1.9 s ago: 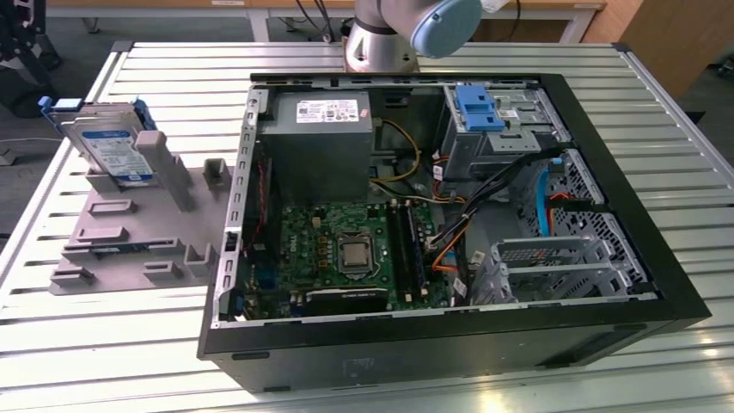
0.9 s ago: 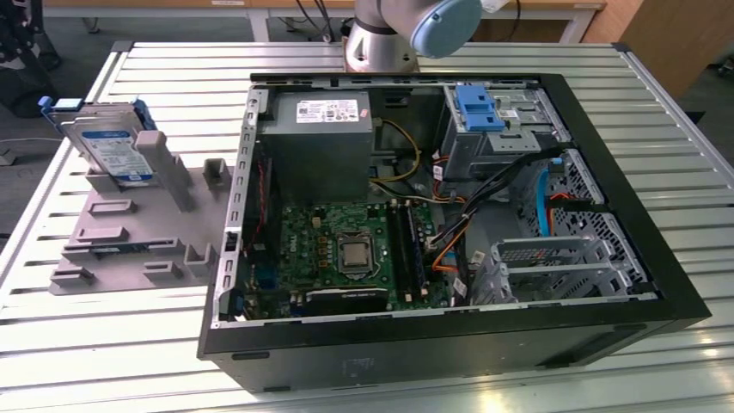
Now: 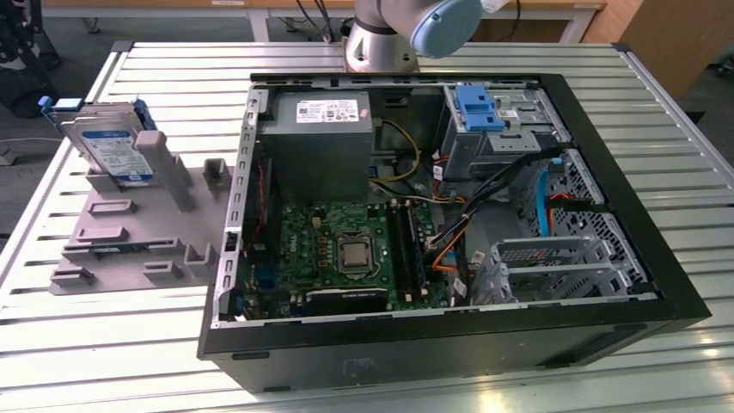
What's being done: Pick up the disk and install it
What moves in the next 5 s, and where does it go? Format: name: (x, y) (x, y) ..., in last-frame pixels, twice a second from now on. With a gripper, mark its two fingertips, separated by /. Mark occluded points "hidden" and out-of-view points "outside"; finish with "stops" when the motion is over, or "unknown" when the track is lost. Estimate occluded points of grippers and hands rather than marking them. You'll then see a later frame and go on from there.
black robot gripper: (40, 88)/(54, 64) (39, 88)/(54, 64) (37, 88)/(54, 64) (37, 89)/(54, 64) (36, 89)/(54, 64) (35, 89)/(54, 64) (35, 92)/(55, 66) (36, 97)/(58, 69) (40, 103)/(63, 75) (43, 107)/(66, 78) (45, 109)/(68, 80)

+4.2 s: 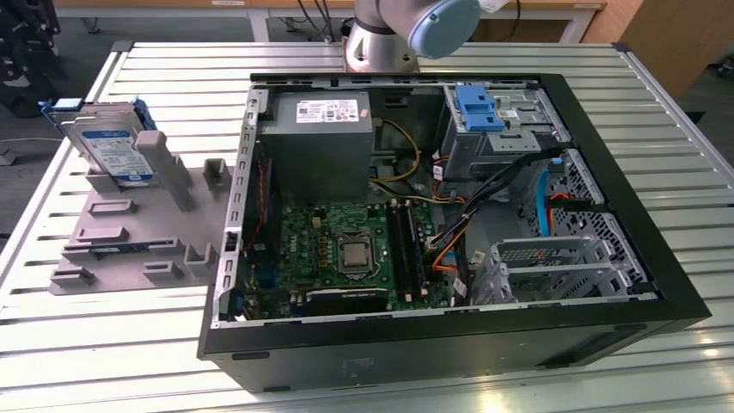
black robot gripper: (41, 106)/(64, 77) (44, 107)/(66, 79) (46, 109)/(69, 81) (48, 111)/(71, 83) (49, 112)/(72, 84) (49, 112)/(72, 84) (49, 112)/(72, 84) (50, 114)/(73, 86) (52, 116)/(75, 89) stops

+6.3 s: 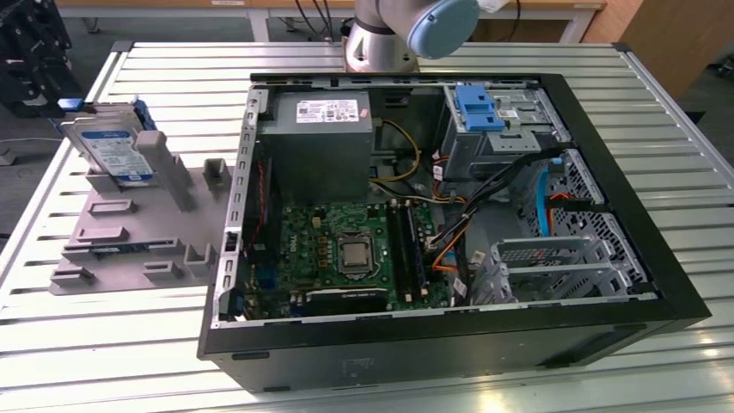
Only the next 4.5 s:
black robot gripper: (56, 120)/(78, 96) (56, 120)/(78, 96) (57, 121)/(78, 97) (59, 122)/(79, 98) (60, 123)/(80, 99) (62, 124)/(80, 100) (64, 126)/(82, 102) (65, 127)/(82, 103) (68, 131)/(85, 107) (71, 134)/(87, 110)

